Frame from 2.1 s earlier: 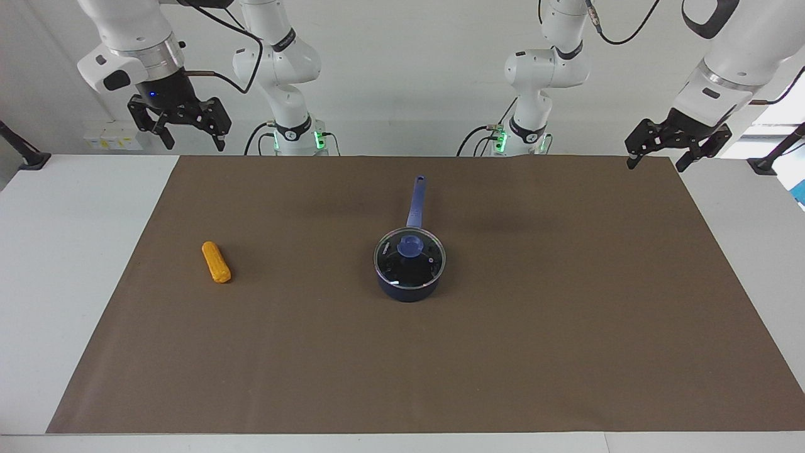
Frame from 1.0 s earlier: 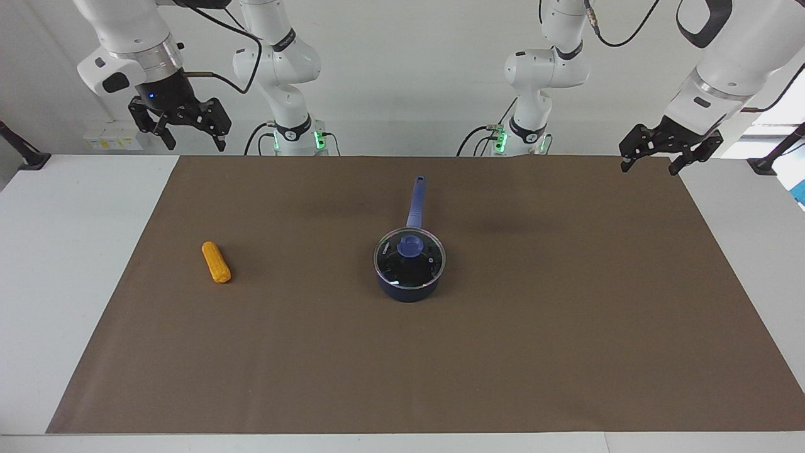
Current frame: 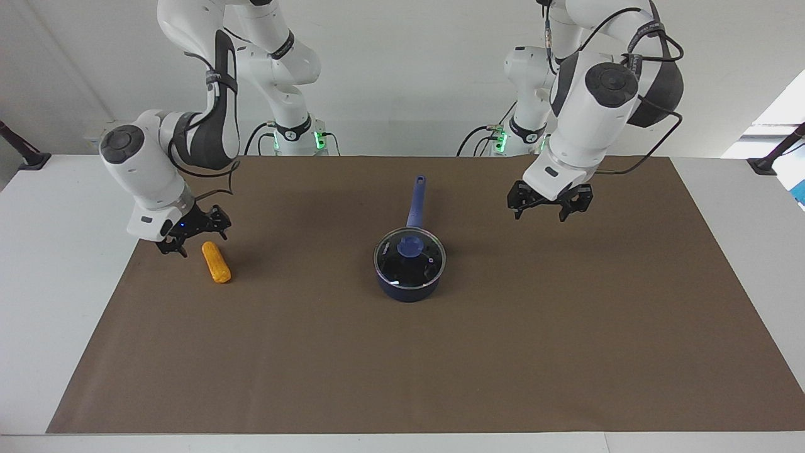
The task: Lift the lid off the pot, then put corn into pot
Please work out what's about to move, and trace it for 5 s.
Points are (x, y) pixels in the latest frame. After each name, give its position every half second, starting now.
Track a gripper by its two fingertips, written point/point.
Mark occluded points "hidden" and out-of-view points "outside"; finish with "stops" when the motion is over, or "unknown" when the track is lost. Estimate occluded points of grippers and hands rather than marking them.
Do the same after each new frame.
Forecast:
orange corn cob: (216, 262) (216, 262) (216, 263) (214, 260) (209, 251) (198, 222) (190, 182) (221, 182) stops
robot's left gripper: (521, 216)/(562, 218) (474, 234)/(513, 233) (440, 234)/(477, 230) (419, 238)/(455, 232) (411, 243)/(447, 237) (403, 248)/(439, 242) (392, 249)/(427, 243) (389, 253)/(425, 248) (394, 255)/(423, 251) stops
robot's right gripper: (185, 252)/(222, 237) (196, 272)/(228, 253) (204, 272)/(226, 259) (207, 269)/(220, 263) (201, 261)/(215, 255) (195, 226)/(211, 222) (186, 183)/(203, 180) (218, 183)/(235, 181) stops

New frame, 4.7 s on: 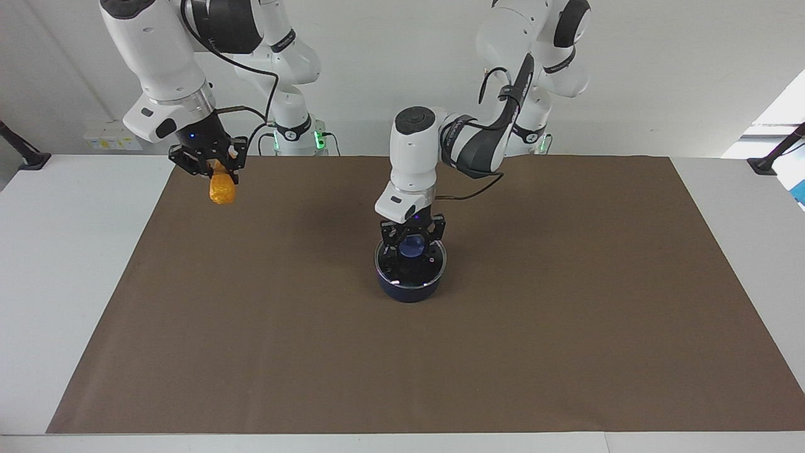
orange corn cob: (221, 182) (221, 182) (227, 185) (261, 198) (330, 223) (392, 247) (413, 261) (410, 268) stops
glass lid with blue knob: (410, 257) (410, 250) (416, 249) (463, 267) (524, 288) (574, 291) (600, 278) (603, 255) (606, 241) (608, 234) (608, 234)
robot's left gripper: (398, 255)/(425, 252) (397, 252)/(422, 249) (402, 242)/(428, 238) (447, 262)/(473, 256) (517, 287)/(543, 279) (567, 293)/(593, 288) (595, 277)/(620, 274) (599, 253)/(622, 252) (602, 229)/(625, 230) (603, 228)/(638, 230) (595, 229)/(634, 231)
robot's right gripper: (218, 183)/(234, 181) (218, 183)/(234, 181) (218, 183)/(235, 181) (259, 196)/(275, 194) (325, 224)/(340, 223) (392, 246)/(406, 245) (407, 261)/(421, 260) (401, 262)/(421, 260) (378, 257)/(416, 254) (317, 218)/(360, 220) (266, 169)/(311, 173)

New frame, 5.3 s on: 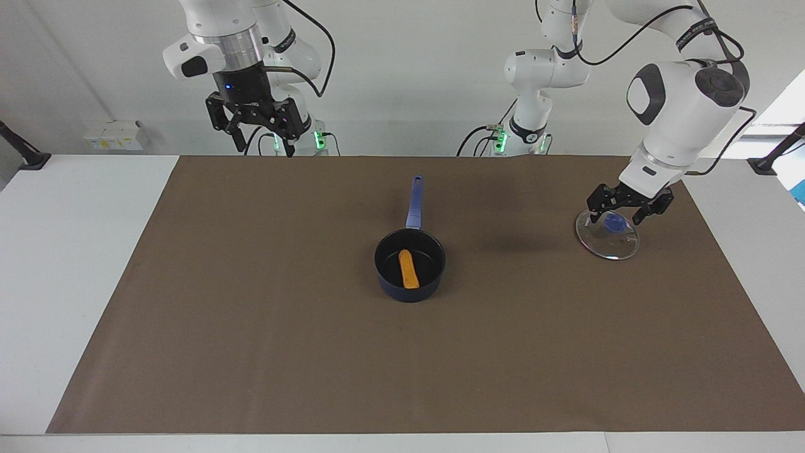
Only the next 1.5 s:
robot's left gripper: (595, 220)/(635, 222) (605, 193)/(646, 195) (612, 172)/(655, 174) (610, 166)/(653, 169)
robot's right gripper: (244, 149)/(289, 154) (195, 133)/(240, 137) (164, 132)/(211, 133) (173, 138)/(218, 139)

